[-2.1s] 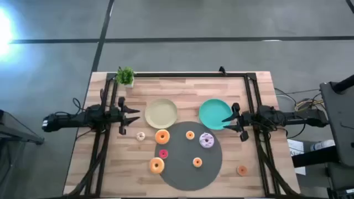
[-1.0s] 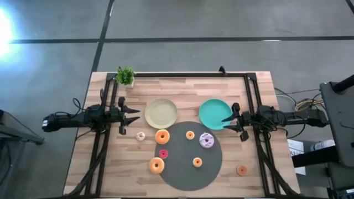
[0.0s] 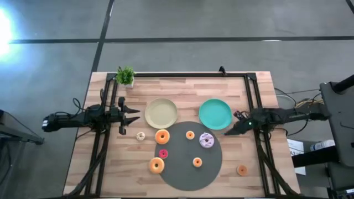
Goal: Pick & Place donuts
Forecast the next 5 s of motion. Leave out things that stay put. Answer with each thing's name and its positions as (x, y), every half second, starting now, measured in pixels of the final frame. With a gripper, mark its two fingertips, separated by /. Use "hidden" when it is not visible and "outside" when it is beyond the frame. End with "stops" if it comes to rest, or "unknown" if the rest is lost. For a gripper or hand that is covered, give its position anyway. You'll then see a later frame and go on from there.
small pink-frosted donut with brown underside: (242, 170) hidden hidden hidden hidden hidden hidden hidden (220, 119) hidden hidden
robot's right gripper: (225, 136)/(225, 135) (240, 161)/(242, 157) (243, 182)/(246, 177) (240, 182)/(243, 172) (240, 180)/(243, 173) (240, 177)/(243, 171) (238, 168)/(239, 168) (220, 136)/(220, 136) (217, 120)/(217, 120) (218, 123)/(219, 123) (220, 118)/(221, 118)

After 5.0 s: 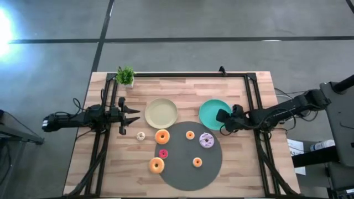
small pink-frosted donut with brown underside: hidden (208, 119) hidden hidden hidden hidden hidden (200, 98) (190, 99) (187, 100) (179, 98)
robot's left gripper: (141, 113)/(141, 117) (141, 113)/(141, 117) (141, 113)/(141, 117) (141, 113)/(141, 117) (141, 113)/(141, 118) (141, 113)/(141, 118) (141, 113)/(141, 118) (140, 112)/(140, 116) (141, 107)/(140, 106) (139, 102)/(137, 100) (156, 107)/(155, 105)
robot's right gripper: (220, 118)/(221, 118) (214, 117)/(217, 118) (211, 118)/(215, 119) (208, 119)/(212, 118) (206, 117)/(209, 117) (214, 107)/(214, 107) (216, 102)/(216, 102) (204, 98)/(204, 98) (193, 98)/(193, 98) (192, 98)/(192, 98) (177, 101)/(177, 101)

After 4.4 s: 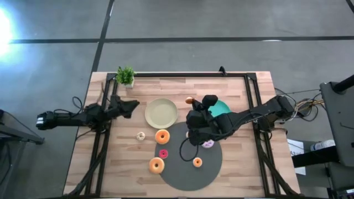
small pink-frosted donut with brown underside: (189, 101) (180, 98) (172, 96) (166, 94) (164, 94) (162, 93) (162, 92) (162, 91) (161, 90) (160, 90) (164, 89)
robot's left gripper: (140, 103)/(139, 102) (152, 108)/(151, 106) (162, 98)/(160, 96) (161, 93)/(158, 91) (159, 93)/(156, 90) (161, 89)/(158, 86) (163, 91)/(160, 87) (161, 88)/(158, 85) (161, 89)/(157, 86) (161, 89)/(158, 86) (163, 88)/(163, 88)
robot's right gripper: (193, 99)/(193, 99) (179, 101)/(179, 101) (171, 96)/(172, 95) (172, 93)/(172, 93) (169, 94)/(169, 93) (165, 94)/(165, 93) (166, 92)/(166, 92) (165, 90)/(165, 90) (165, 88)/(165, 88) (165, 88)/(165, 88) (167, 87)/(168, 85)

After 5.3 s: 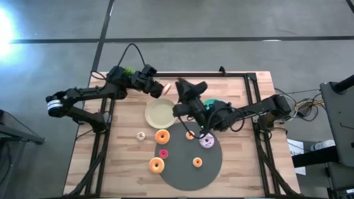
small pink-frosted donut with brown underside: (166, 89) (177, 95) (190, 104) (201, 110) (205, 113) stops
robot's left gripper: (165, 86)/(165, 86) (176, 93)/(176, 93) (187, 104)/(187, 104) (199, 111)/(199, 111) (204, 110)/(205, 111) (202, 107)/(205, 111) (191, 107)/(193, 111) (168, 109)/(169, 112) (162, 109)/(163, 113) (160, 112)/(161, 116) (155, 114)/(156, 118)
robot's right gripper: (177, 82)/(180, 79) (206, 65)/(214, 61) (210, 65)/(218, 61) (213, 63)/(221, 59) (216, 62)/(225, 58) (216, 63)/(224, 59) (214, 63)/(222, 60) (190, 80)/(195, 77) (199, 125)/(203, 124) (196, 147)/(198, 143) (189, 146)/(189, 142)

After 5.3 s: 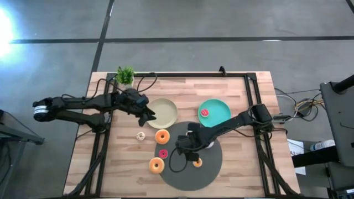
small blue-frosted donut with orange underside: (190, 135) hidden hidden hidden (183, 125) (185, 95) (185, 85) (186, 87) stops
robot's left gripper: (155, 114)/(156, 117) (155, 113)/(156, 117) (155, 113)/(156, 116) (155, 113)/(156, 116) (162, 113)/(160, 118) (165, 89)/(166, 96) (177, 82)/(179, 88) (181, 82)/(183, 88) (184, 84)/(186, 90) (184, 82)/(187, 88) (186, 88)/(186, 89)
robot's right gripper: (188, 143)/(189, 139) (188, 141)/(189, 137) (190, 141)/(190, 138) (188, 139)/(188, 139) (180, 129)/(180, 129) (191, 91)/(191, 91) (186, 85)/(186, 85) (188, 86)/(188, 86) stops

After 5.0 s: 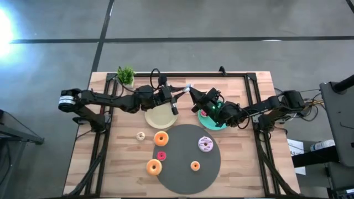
small blue-frosted donut with orange underside: (187, 88) (190, 93) (203, 110) hidden hidden hidden hidden (211, 126) stops
robot's left gripper: (186, 88)/(186, 89) (187, 94)/(187, 94) (202, 110)/(202, 110) (208, 116)/(208, 116) (209, 117)/(209, 118) (205, 119)/(204, 123) (200, 117)/(200, 121) (175, 121)/(175, 124) (142, 126)/(143, 128) (139, 134)/(140, 136) (140, 134)/(141, 136)
robot's right gripper: (190, 88)/(190, 88) (203, 96)/(203, 97) (221, 92)/(224, 93) (223, 91)/(226, 91) (225, 91)/(228, 91) (226, 90)/(228, 90) (225, 90)/(228, 90) (225, 94)/(227, 94) (212, 107)/(215, 106) stops

